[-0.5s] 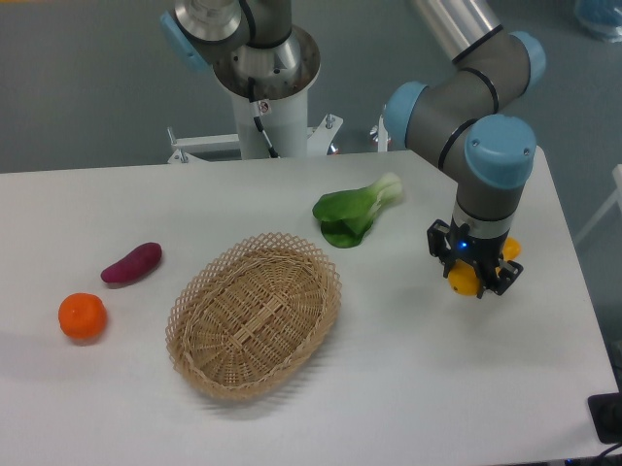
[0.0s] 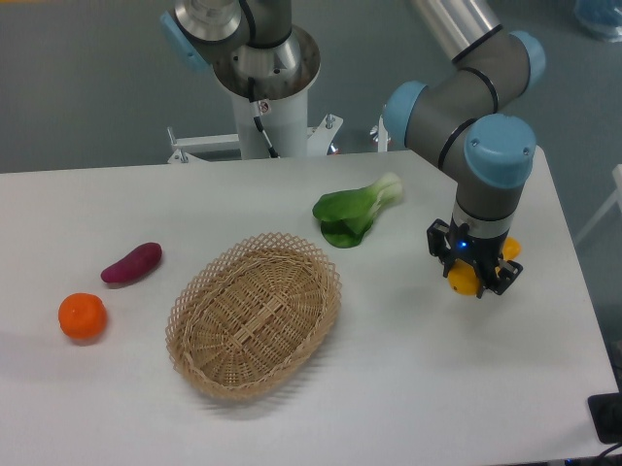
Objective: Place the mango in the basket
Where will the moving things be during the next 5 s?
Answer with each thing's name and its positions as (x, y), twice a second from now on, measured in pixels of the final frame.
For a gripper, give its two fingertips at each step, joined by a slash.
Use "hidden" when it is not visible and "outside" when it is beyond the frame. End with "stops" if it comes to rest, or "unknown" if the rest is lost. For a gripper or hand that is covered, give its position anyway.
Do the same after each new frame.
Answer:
yellow mango: (483, 266) (463, 270) (443, 274) (398, 286) (353, 297) (314, 305) (284, 307) (270, 320) (260, 347) (257, 355) (257, 355)
gripper: (480, 293)/(451, 275) (472, 295)/(443, 277) (441, 300)/(413, 281) (390, 320)/(361, 300) (347, 329)/(319, 310) (306, 333)/(279, 313) (276, 336)/(251, 316) (264, 339)/(239, 320) (269, 343)/(230, 315) (275, 341)/(233, 313) (329, 332)/(285, 304)

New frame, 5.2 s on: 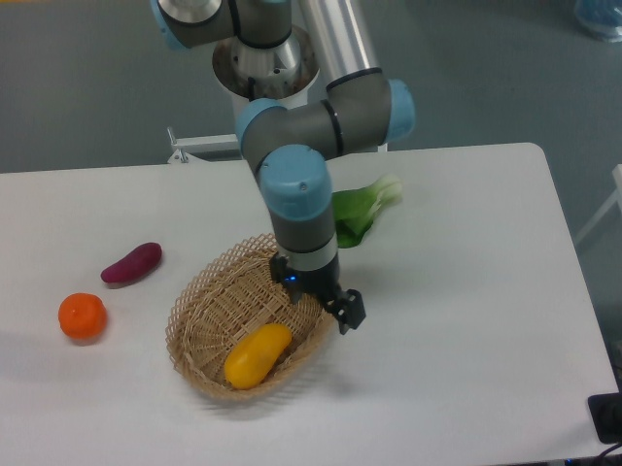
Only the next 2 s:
gripper: (342, 330)/(297, 302) (386, 319)/(340, 290) (424, 308)/(379, 278) (452, 303)/(406, 272) (449, 299)/(406, 266)

